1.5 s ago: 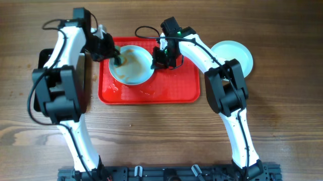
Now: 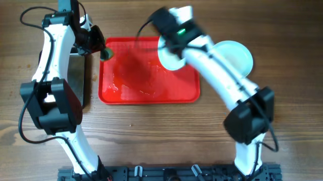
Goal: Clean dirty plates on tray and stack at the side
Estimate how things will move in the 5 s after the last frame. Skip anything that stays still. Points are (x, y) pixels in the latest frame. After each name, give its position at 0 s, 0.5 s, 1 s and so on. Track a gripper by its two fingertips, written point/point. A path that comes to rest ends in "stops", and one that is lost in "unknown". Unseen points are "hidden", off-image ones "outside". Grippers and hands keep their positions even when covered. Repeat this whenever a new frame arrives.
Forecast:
light blue plate: (175, 50) (205, 56) (230, 60) stops
green and yellow sponge: (106, 54) (98, 61) (87, 70) (66, 81) stops
robot's left gripper: (104, 47)/(104, 47) (102, 48)/(102, 48) (79, 66)/(79, 66) (53, 83)/(71, 73) (36, 61)/(59, 43) (38, 61)/(60, 43) (38, 61)/(60, 43) (38, 61)/(60, 43) (36, 62)/(59, 44) (68, 85)/(93, 78) (72, 96)/(98, 92)
robot's right gripper: (195, 38)/(196, 38) (264, 56)/(264, 57) (241, 54)/(248, 58) (233, 47)/(240, 49) (249, 28)/(275, 34) (291, 45)/outside (237, 85)/(263, 86) (232, 91)/(257, 92) stops

